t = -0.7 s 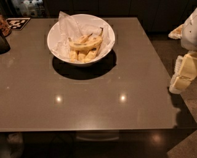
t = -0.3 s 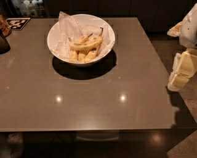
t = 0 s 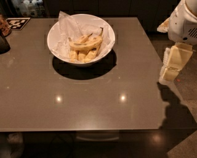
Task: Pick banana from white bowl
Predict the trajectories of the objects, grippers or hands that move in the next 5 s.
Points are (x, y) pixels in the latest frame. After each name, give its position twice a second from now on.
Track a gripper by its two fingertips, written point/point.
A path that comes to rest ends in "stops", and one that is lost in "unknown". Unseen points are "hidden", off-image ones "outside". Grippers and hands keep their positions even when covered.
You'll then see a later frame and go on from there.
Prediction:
robot gripper: (163, 82)/(158, 30) (157, 80)/(152, 28) (140, 73)/(134, 25) (120, 64)/(112, 21) (112, 62)/(106, 20) (107, 59)/(102, 20) (95, 52)/(92, 18) (90, 53)/(89, 23) (84, 54)/(87, 28) (84, 56)/(87, 33) (85, 56)/(87, 35)

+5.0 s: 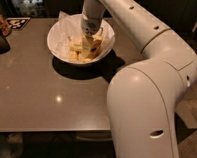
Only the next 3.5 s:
yellow banana: (86, 46) (85, 47) (86, 45) (86, 43) (84, 43) (84, 45) (87, 48) (89, 51)
robot gripper: (85, 56)/(87, 35) (85, 53)/(87, 42) (86, 50)/(87, 43) (87, 48)/(88, 42) (85, 48)/(86, 41) (87, 50)/(88, 43) (89, 53)/(90, 47) (91, 56)/(92, 49)

